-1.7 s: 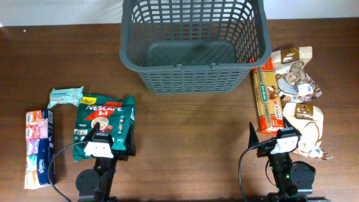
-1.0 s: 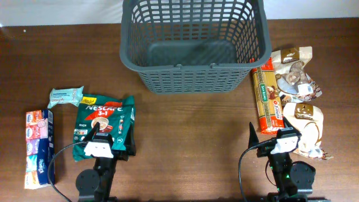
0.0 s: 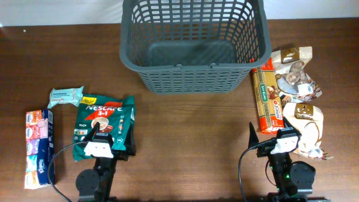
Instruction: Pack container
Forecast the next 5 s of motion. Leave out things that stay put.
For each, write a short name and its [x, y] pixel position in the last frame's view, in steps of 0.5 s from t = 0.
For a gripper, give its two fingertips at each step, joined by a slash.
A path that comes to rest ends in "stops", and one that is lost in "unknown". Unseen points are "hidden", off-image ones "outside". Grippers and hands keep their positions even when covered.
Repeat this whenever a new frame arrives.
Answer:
left gripper: [98, 123]/[132, 125] [100, 108]/[135, 113] [101, 92]/[138, 102] [107, 79]/[140, 96] [111, 82]/[133, 108] [106, 95]/[123, 122] [107, 91]/[125, 113] [109, 79]/[127, 102] [140, 101]/[157, 113] [133, 107]/[149, 120] [129, 121]/[142, 137]
right gripper: [251, 122]/[284, 117] [252, 125]/[287, 116] [254, 127]/[289, 114] [262, 124]/[298, 114] [286, 125]/[311, 115] [315, 128]/[329, 106] [330, 115]/[350, 96] [326, 119]/[348, 102] stops

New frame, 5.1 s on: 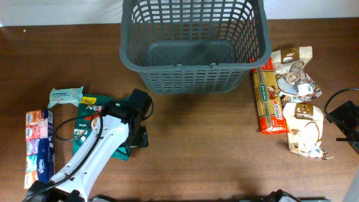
green Nescafe coffee bag: [104, 127] [104, 127] [104, 127] [104, 124] [103, 120] [103, 119] [116, 123] [104, 111] [75, 48] [103, 10] [141, 2]
left gripper: [128, 125]/[140, 141] [125, 119]/[137, 141] [121, 113]/[134, 140] [119, 109]/[132, 140] [118, 110]/[130, 137] [116, 114]/[125, 132] [121, 116]/[131, 125] [109, 111]/[121, 115] [88, 67]/[107, 68] [118, 33]/[133, 32] [146, 10]/[159, 9]

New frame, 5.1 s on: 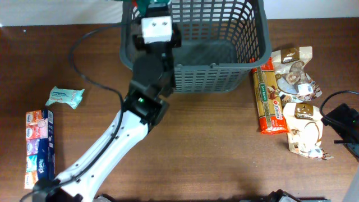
green Nescafe coffee bag: [149, 1] [190, 10] [178, 23] [167, 37] [163, 47] [171, 53] [179, 58] [182, 61] stops
left gripper: [151, 6]/[164, 4] [192, 10]/[204, 13] [178, 23]/[189, 30] [165, 36]/[173, 46] [141, 43]/[149, 57] [102, 42]/[111, 60] [62, 40]/[72, 63] [44, 62]/[58, 83] [41, 99]/[59, 115] [30, 121]/[53, 128] [25, 131]/[49, 134]

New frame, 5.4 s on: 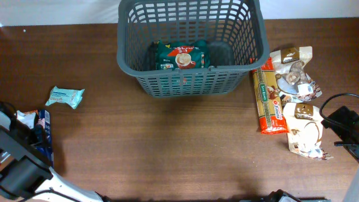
Kleenex tissue multipack: [37, 149] [19, 111] [84, 34] [148, 23] [178, 49] [180, 57] stops
small teal wipes packet: [65, 97] [65, 97] [65, 97] [65, 97] [65, 97] [65, 97] [65, 97] [65, 97] [65, 97] [65, 97] [63, 86]
left gripper: [24, 137]/[47, 137] [6, 100]/[30, 102] [76, 29]/[95, 34] [142, 19]/[154, 30] [167, 36]/[175, 50] [154, 1]/[153, 20] [56, 2]/[67, 13] [66, 48]/[71, 67] [63, 74]/[64, 95] [58, 82]/[57, 101] [57, 74]/[56, 91]
right gripper: [322, 122]/[344, 106] [322, 122]/[344, 106] [320, 126]/[342, 109] [318, 128]/[340, 112] [318, 130]/[339, 113] [317, 130]/[339, 114] [317, 130]/[339, 114] [317, 130]/[339, 114] [316, 131]/[338, 115] [315, 134]/[336, 117] [315, 135]/[335, 119]

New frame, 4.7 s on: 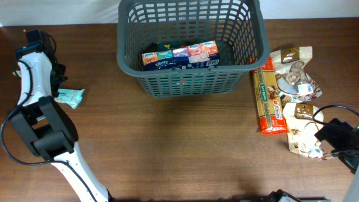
small teal wipes packet: [65, 97] [62, 79] [58, 61] [44, 18] [100, 34] [156, 50] [164, 54] stops
left gripper: [57, 84]/[56, 101] [57, 67]/[56, 85] [56, 51]/[56, 69] [44, 9]/[44, 28] [97, 25]/[99, 41] [151, 41]/[155, 54] [158, 35]/[169, 51] [153, 15]/[163, 29] [88, 9]/[94, 29] [73, 34]/[88, 63] [84, 65]/[101, 92]

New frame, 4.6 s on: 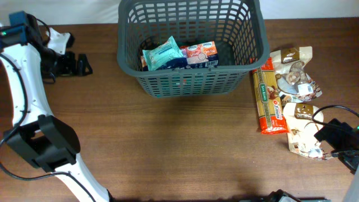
cream pouch with brown label: [305, 131] [305, 131] [305, 131] [305, 131] [305, 131] [305, 131] [305, 131] [305, 131] [304, 130] [304, 129] [322, 58]
left gripper: [73, 40]/[91, 71] [87, 71]/[103, 97] [82, 93]/[101, 112] [62, 98]/[86, 108] [61, 97]/[84, 106] stops
right gripper: [314, 135]/[335, 118] [314, 134]/[335, 117] [319, 127]/[339, 111] [322, 110]/[340, 93] [311, 104]/[323, 86] [301, 114]/[310, 97] [295, 123]/[303, 106] [295, 126]/[301, 110] [301, 127]/[306, 111] [302, 125]/[307, 109] [328, 62]/[332, 46]

